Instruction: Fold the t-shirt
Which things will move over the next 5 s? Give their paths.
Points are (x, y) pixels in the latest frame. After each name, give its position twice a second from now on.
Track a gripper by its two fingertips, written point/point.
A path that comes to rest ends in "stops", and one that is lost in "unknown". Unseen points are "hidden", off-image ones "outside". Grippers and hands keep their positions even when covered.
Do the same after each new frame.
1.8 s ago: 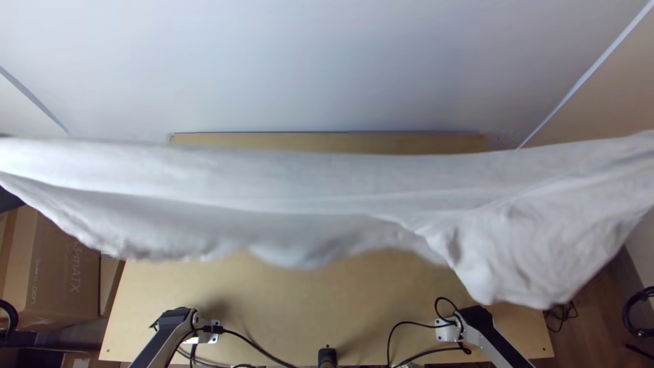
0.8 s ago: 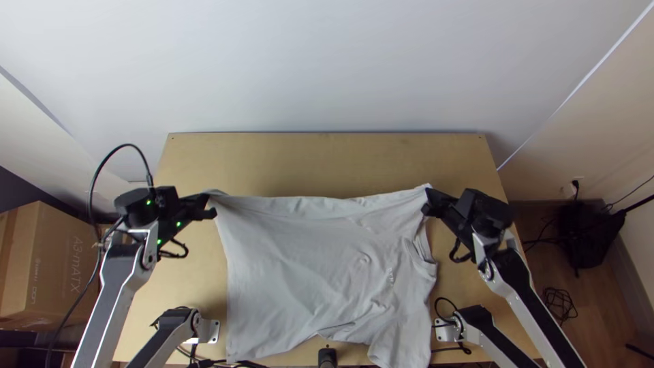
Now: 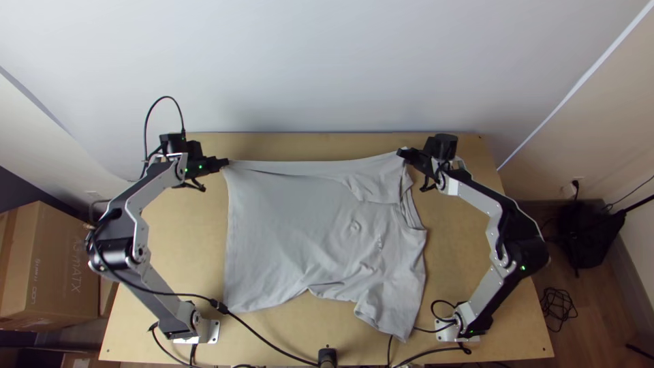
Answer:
light grey t-shirt: (326, 234) (324, 220) (324, 217) stops
robot's left gripper: (222, 164)/(222, 164) (221, 156)/(238, 152) (224, 150)/(241, 146) (214, 143)/(235, 137) (188, 140)/(213, 132) (183, 161)/(211, 157) (185, 176)/(213, 174) (186, 181)/(215, 180) (201, 250)/(225, 265) (203, 271)/(222, 293) (213, 278)/(228, 302)
robot's right gripper: (395, 146)/(415, 154) (388, 138)/(407, 146) (388, 134)/(407, 143) (397, 136)/(418, 145) (430, 158)/(456, 169) (429, 226)/(454, 237) (416, 252)/(440, 261) (408, 255)/(431, 263) (403, 254)/(425, 261) stops

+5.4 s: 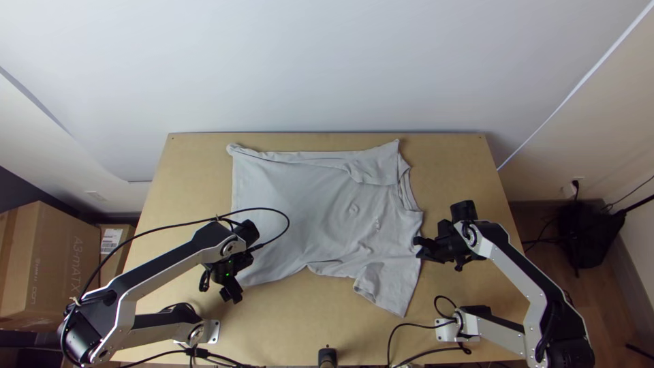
light grey t-shirt: (325, 215) (326, 215) (328, 210) (329, 206) (330, 204) (329, 203) (329, 203) (329, 203) (329, 203) (328, 201) (314, 165)
robot's left gripper: (216, 278)/(231, 303) (221, 274)/(236, 298) (226, 268)/(242, 290) (218, 220)/(243, 230) (235, 220)/(235, 220) (224, 204)/(249, 204) (216, 223)/(240, 224) (221, 226)/(245, 228) (228, 228)/(251, 231) (213, 207)/(238, 208) (172, 145)/(202, 140)
robot's right gripper: (405, 252)/(428, 260) (407, 250)/(429, 260) (414, 246)/(436, 257) (419, 234)/(441, 242) (415, 228)/(438, 234) (408, 234)/(431, 238) (404, 233)/(427, 237) (402, 235)/(425, 239) (402, 236)/(425, 240) (406, 218)/(429, 222) (417, 147)/(444, 153)

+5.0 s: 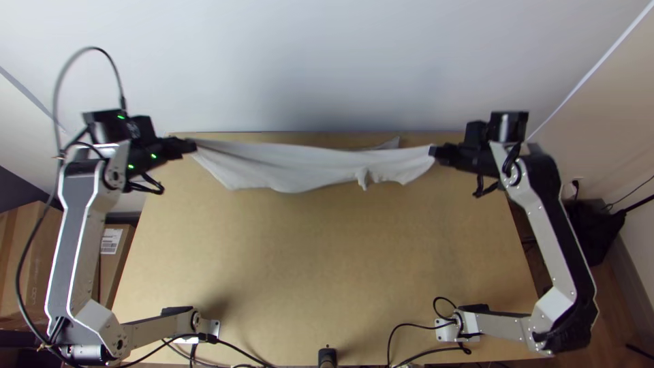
light grey t-shirt: (314, 165) (305, 118) (323, 141) (317, 236) (320, 263) (325, 278) (332, 247) (330, 225) stops
robot's left gripper: (172, 145)/(202, 140) (126, 80)/(126, 80) outside (22, 124)/(22, 124) (202, 216)/(202, 216) (227, 182)/(227, 182) (240, 153)/(240, 153) (231, 141)/(231, 141) (228, 144)/(231, 143) (214, 141)/(233, 133) (213, 158)/(232, 150)
robot's right gripper: (417, 147)/(444, 153) (448, 65)/(481, 71) (610, 79)/(635, 75) (587, 112)/(606, 109) (391, 204)/(415, 208) (389, 183)/(412, 189) (390, 151)/(411, 159) (390, 142)/(410, 150) (390, 141)/(410, 149) (395, 137)/(416, 146) (400, 146)/(422, 156)

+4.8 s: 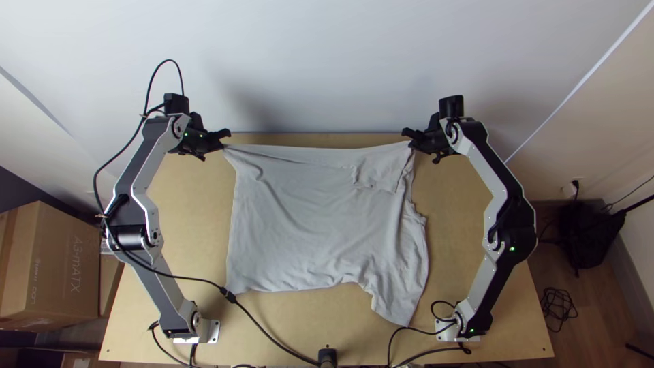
robot's left gripper: (212, 152)/(235, 143) (223, 171)/(223, 171) (217, 194)/(236, 187) (209, 203)/(231, 194) (203, 220)/(229, 214) (205, 248)/(232, 248) (203, 255)/(230, 257) (206, 279)/(231, 291) (213, 286)/(235, 303) stops
robot's right gripper: (398, 140)/(420, 149) (402, 161)/(425, 171) (401, 186)/(423, 195) (408, 191)/(430, 201) (418, 226)/(443, 234) (410, 272)/(437, 280) (404, 286)/(432, 292) (403, 288)/(430, 292) (403, 287)/(430, 291) (402, 282)/(429, 286) (403, 271)/(430, 275)

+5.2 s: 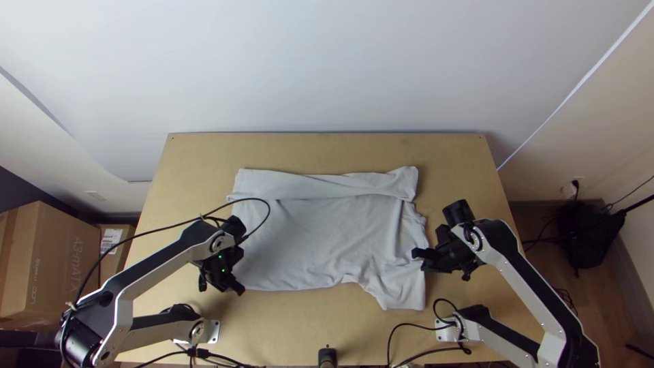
light grey t-shirt: (330, 233) (329, 226) (327, 210) (325, 201) (326, 199) (326, 199) (326, 199) (327, 199) (328, 199) (286, 202) (260, 197)
robot's left gripper: (213, 284)/(235, 301) (205, 261)/(230, 273) (220, 224)/(220, 224) (222, 189)/(222, 189) (230, 174)/(234, 174) (227, 186)/(250, 187) (222, 189)/(242, 182) (228, 194)/(247, 187) (248, 194)/(268, 191) (199, 205)/(219, 198) (168, 178)/(191, 171)
robot's right gripper: (407, 266)/(434, 271) (414, 249)/(441, 254) (413, 216)/(440, 221) (403, 183)/(428, 188) (397, 170)/(420, 175) (402, 167)/(426, 172) (406, 155)/(428, 166) (408, 148)/(420, 166) stops

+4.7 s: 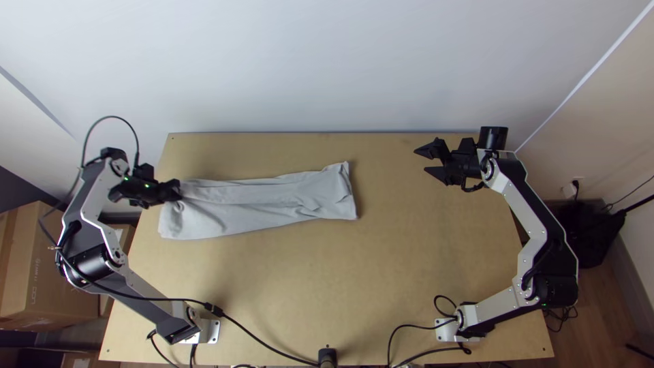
light grey t-shirt: (259, 203) (262, 192) (280, 194) (299, 196) (304, 196) (304, 197) (304, 197) (304, 197) (344, 173) (393, 166) (444, 163)
robot's left gripper: (172, 203)/(193, 194) (192, 165)/(216, 161) (256, 157)/(282, 159) (293, 173)/(320, 177) (318, 170)/(344, 174) (273, 138)/(302, 137) (199, 112)/(230, 104) (132, 111)/(165, 97) (111, 122)/(145, 107) stops
robot's right gripper: (412, 149)/(424, 168) (412, 149)/(424, 168) (423, 148)/(433, 167) (423, 156)/(434, 176) (411, 167)/(422, 185) (354, 185)/(373, 195) (336, 183)/(356, 187) (325, 180)/(344, 183) (359, 157)/(377, 165) (450, 145)/(463, 161) (481, 153)/(494, 170)

